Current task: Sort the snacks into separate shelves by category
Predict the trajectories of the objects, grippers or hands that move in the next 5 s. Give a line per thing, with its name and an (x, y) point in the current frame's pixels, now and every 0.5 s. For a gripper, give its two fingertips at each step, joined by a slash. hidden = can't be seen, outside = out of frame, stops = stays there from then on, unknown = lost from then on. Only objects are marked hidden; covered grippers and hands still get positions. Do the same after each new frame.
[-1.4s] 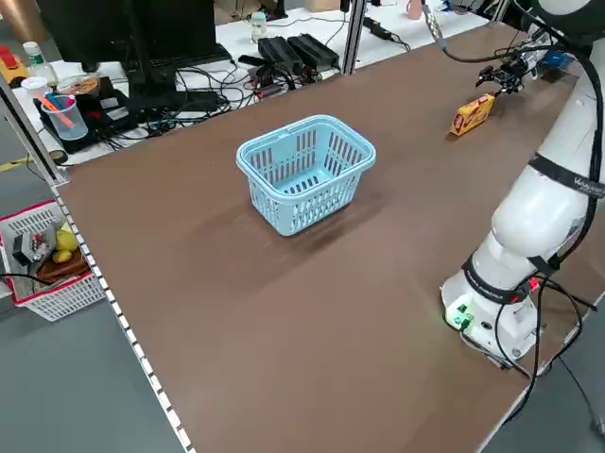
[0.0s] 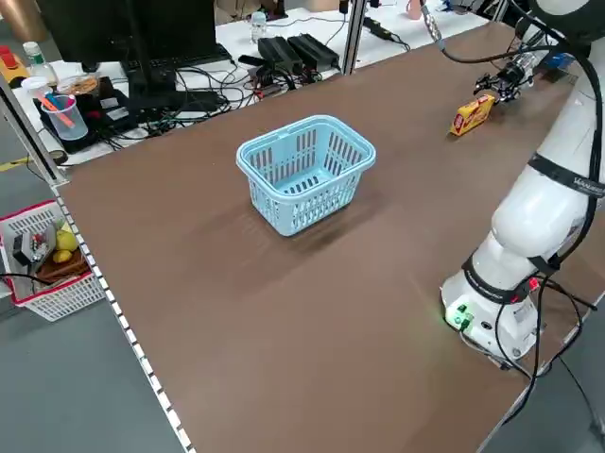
yellow snack box: (472, 114) (472, 114) (472, 114) (474, 111) (482, 100) (490, 88) (505, 73) (525, 54) hidden hidden hidden
robot gripper: (474, 93)/(493, 104) (476, 95)/(492, 105) (478, 96)/(491, 106) (481, 95)/(491, 103) (487, 81)/(498, 85) (493, 68)/(505, 67) (505, 49)/(516, 47) (520, 27)/(529, 26) outside outside outside

